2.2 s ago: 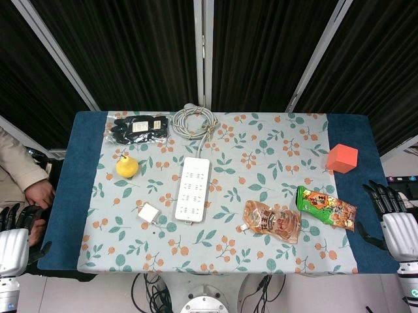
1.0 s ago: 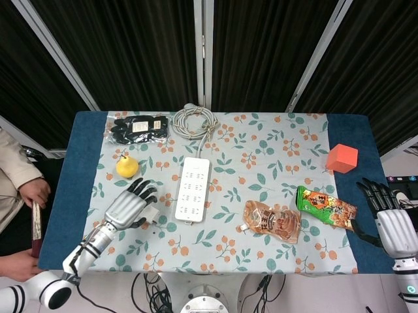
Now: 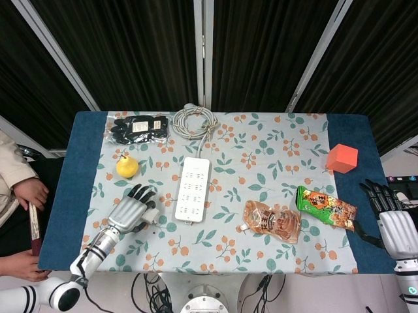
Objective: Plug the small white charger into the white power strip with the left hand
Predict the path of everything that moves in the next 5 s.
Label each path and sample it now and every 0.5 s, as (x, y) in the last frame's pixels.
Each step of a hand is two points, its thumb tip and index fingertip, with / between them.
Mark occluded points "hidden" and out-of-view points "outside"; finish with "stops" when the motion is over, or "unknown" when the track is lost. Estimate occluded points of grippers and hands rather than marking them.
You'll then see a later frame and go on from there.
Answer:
small white charger: (150, 216) (149, 213) (148, 212) (148, 212) (148, 210) (140, 202) stops
dark red folding fan: (35, 231) (32, 232) (31, 232) (30, 233) (22, 227) (18, 226) (22, 222) (33, 215) (32, 216) (29, 220) (19, 234)
left robot hand: (145, 223)/(154, 206) (145, 221)/(153, 205) (146, 218)/(155, 201) (144, 218)/(152, 201) (146, 216)/(149, 204) (137, 206)/(144, 194) (138, 207)/(146, 197) (140, 209)/(150, 197) (138, 210)/(150, 190) (137, 211)/(140, 190) (139, 210)/(141, 192)
right robot hand: (355, 221)/(360, 184) (357, 222)/(363, 185) (358, 222)/(364, 185) (359, 222)/(364, 185) (359, 222)/(365, 185) (361, 222)/(366, 185) (363, 223)/(370, 186) (363, 223)/(370, 186) (362, 221)/(369, 185) (365, 218)/(371, 181) (369, 215)/(376, 177)
human hand (upper in image) on the right: (27, 209)/(43, 210) (24, 209)/(40, 209) (23, 209)/(39, 209) (23, 208)/(38, 209) (11, 198)/(20, 199) (6, 198)/(16, 196) (10, 196)/(24, 194) (30, 183)/(43, 182) (28, 185)/(41, 184) (22, 190)/(36, 188) (14, 196)/(29, 196)
human hand (lower in image) on the left: (35, 251)/(50, 271) (34, 252)/(48, 271) (33, 252)/(47, 271) (31, 252)/(46, 272) (29, 253)/(41, 263) (26, 254)/(39, 257) (24, 253)/(36, 254) (31, 248)/(40, 250) (31, 249)/(39, 253) (31, 251)/(38, 257) (25, 256)/(33, 261)

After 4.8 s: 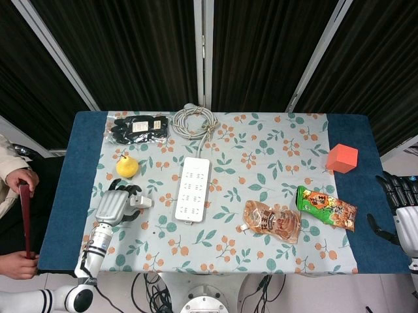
small white charger: (141, 202) (141, 202) (146, 199) (167, 184) (179, 167) (184, 169) (185, 170) stops
dark red folding fan: (27, 222) (7, 251) (10, 292) (30, 308) (56, 310) hidden hidden (56, 298) (51, 303) hidden hidden
left robot hand: (138, 211)/(141, 191) (139, 209)/(142, 195) (145, 204)/(146, 193) (165, 189)/(170, 177) (178, 173)/(183, 161) (183, 174)/(188, 163) (184, 175)/(189, 164) stops
human hand (upper in image) on the right: (18, 193)/(32, 192) (8, 200)/(25, 203) (19, 209)/(34, 211) (19, 209)/(30, 211) (19, 209)/(28, 211) (18, 209)/(27, 212) (18, 209)/(30, 212) (18, 209)/(31, 211) stops
human hand (lower in image) on the left: (30, 253)/(39, 258) (17, 261)/(25, 265) (11, 278)/(17, 285) (20, 300)/(32, 299) (21, 303)/(25, 297) outside (26, 278)/(29, 285) (32, 284)/(39, 283) (33, 285)/(39, 281) (34, 283)/(39, 278) outside

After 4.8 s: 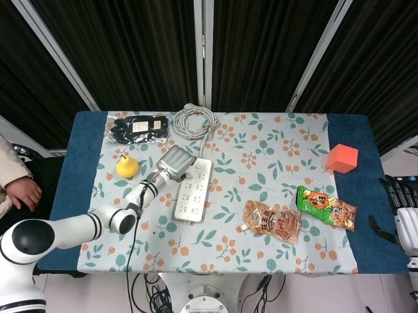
dark red folding fan: hidden (48, 286) (69, 290) hidden hidden hidden (56, 295) hidden hidden hidden (37, 295)
left robot hand: (185, 175)/(192, 164) (184, 174)/(192, 163) (189, 166)/(193, 161) (188, 168)/(195, 157) (188, 171)/(196, 154) (191, 174)/(198, 157) (194, 176)/(201, 159) (195, 176)/(202, 158) (163, 155)/(169, 147) (99, 192)/(96, 167) (48, 222)/(38, 183)
right robot hand: (370, 216)/(379, 179) (369, 216)/(378, 178) (367, 215)/(375, 177) (368, 215)/(376, 177) (368, 215)/(376, 177) (369, 215)/(377, 177) (370, 216)/(378, 178) (371, 215)/(379, 178) (367, 214)/(374, 176) (365, 214)/(372, 175) (362, 214)/(370, 175)
human hand (lower in image) on the left: outside (31, 285)/(33, 288) (37, 284)/(43, 292) outside outside (12, 299)/(14, 308) (17, 297)/(17, 307) (14, 299)/(14, 310) (31, 284)/(41, 287) (29, 286)/(30, 295) (27, 287)/(22, 301)

